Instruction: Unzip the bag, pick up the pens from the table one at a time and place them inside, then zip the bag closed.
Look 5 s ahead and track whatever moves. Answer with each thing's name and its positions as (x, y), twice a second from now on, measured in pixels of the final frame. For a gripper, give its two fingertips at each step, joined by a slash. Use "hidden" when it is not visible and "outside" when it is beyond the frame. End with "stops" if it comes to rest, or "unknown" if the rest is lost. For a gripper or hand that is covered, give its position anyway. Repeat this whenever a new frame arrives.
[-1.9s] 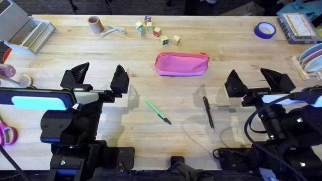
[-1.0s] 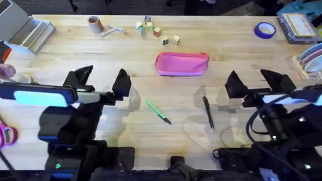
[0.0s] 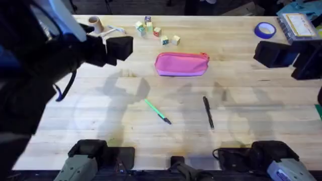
robot's left gripper: (93, 27)/(125, 35) (102, 25)/(131, 39) (125, 28)/(143, 53) (135, 31)/(148, 56) (145, 33)/(155, 57) (149, 40)/(157, 62) (157, 44)/(162, 65) (165, 56)/(166, 63) (166, 59)/(166, 59) stops
robot's right gripper: (261, 44)/(297, 43) (260, 42)/(297, 41) (260, 42)/(297, 41) (260, 42)/(297, 41) (260, 42)/(297, 41) (260, 42)/(297, 41) (260, 42)/(297, 41) (260, 42)/(297, 41) (257, 43)/(292, 42) (242, 35)/(272, 36) (227, 38)/(253, 41)

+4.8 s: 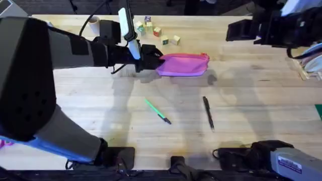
robot's right gripper: (231, 36)/(258, 39) (222, 39)/(246, 42) (208, 37)/(230, 38) (207, 38)/(229, 42) (203, 39)/(224, 43) (192, 50)/(211, 50) (194, 53)/(201, 53) (196, 53)/(196, 53) (203, 45)/(203, 45) (194, 48)/(194, 48) (177, 43)/(178, 43)

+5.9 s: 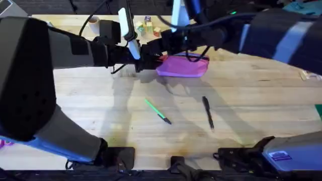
robot's left gripper: (165, 59)/(165, 59) (165, 59)/(165, 59) (163, 49)/(168, 69) (160, 46)/(166, 68) (155, 51)/(163, 75) stops
robot's right gripper: (151, 48)/(159, 46) (172, 45)/(195, 38) (174, 46)/(197, 38) (178, 55)/(201, 45) (184, 53)/(207, 36) (191, 55)/(198, 22) (191, 48)/(192, 39) (192, 47)/(192, 47) (190, 55)/(190, 55) (185, 56)/(185, 56) (183, 68)/(186, 51)

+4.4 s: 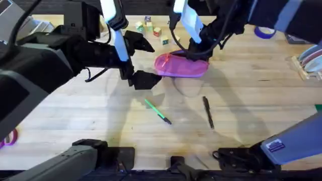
robot's left gripper: (155, 51)/(162, 75) (154, 51)/(162, 75) (154, 51)/(162, 74) (154, 51)/(162, 74) (154, 51)/(162, 74) (154, 51)/(162, 74) (154, 51)/(162, 74) (154, 51)/(162, 74) (154, 49)/(162, 74) (148, 60)/(157, 87) (136, 62)/(149, 92)
robot's right gripper: (186, 55)/(186, 55) (183, 65)/(185, 53) (183, 69)/(186, 50) (184, 67)/(190, 47) (185, 61)/(193, 41) (193, 49)/(206, 25) (202, 51)/(221, 25) (211, 63)/(233, 37) (214, 68)/(238, 47) (228, 99)/(251, 81) (228, 95)/(254, 84)

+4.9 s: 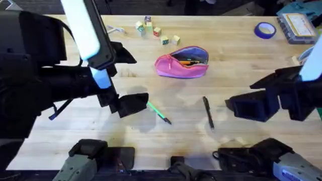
black pen: (208, 113) (208, 113) (208, 113) (208, 113) (208, 113) (207, 112) (203, 109) (199, 106) (202, 87) (207, 63) (197, 57)
robot's right gripper: (226, 98)/(250, 85) (214, 93)/(239, 89) (199, 103)/(222, 99) (195, 102)/(218, 103) (198, 98)/(221, 107) (196, 96)/(216, 110) (204, 102)/(212, 108) (205, 103)/(205, 104) (204, 83)/(204, 83) (209, 57)/(209, 57) (200, 41)/(200, 41)

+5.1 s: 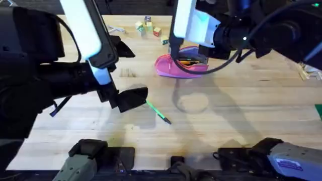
black pen: (195, 57) hidden hidden hidden hidden (187, 59) (187, 59) (187, 59) (187, 59) hidden (187, 59)
robot's left gripper: (135, 56)/(148, 86) (135, 56)/(148, 86) (135, 56)/(148, 86) (135, 56)/(148, 86) (135, 56)/(148, 86) (135, 56)/(148, 86) (135, 57)/(148, 86) (128, 75)/(139, 104) (118, 81)/(130, 108) (109, 81)/(123, 106) (107, 84)/(121, 110)
robot's right gripper: (200, 42)/(200, 42) (190, 57)/(190, 57) (182, 66)/(178, 53) (182, 65)/(179, 41) (187, 58)/(197, 29) (191, 78)/(211, 57) (186, 85)/(206, 63) (176, 96)/(195, 75) (173, 108)/(191, 85) (152, 107)/(175, 89) (148, 114)/(170, 103)

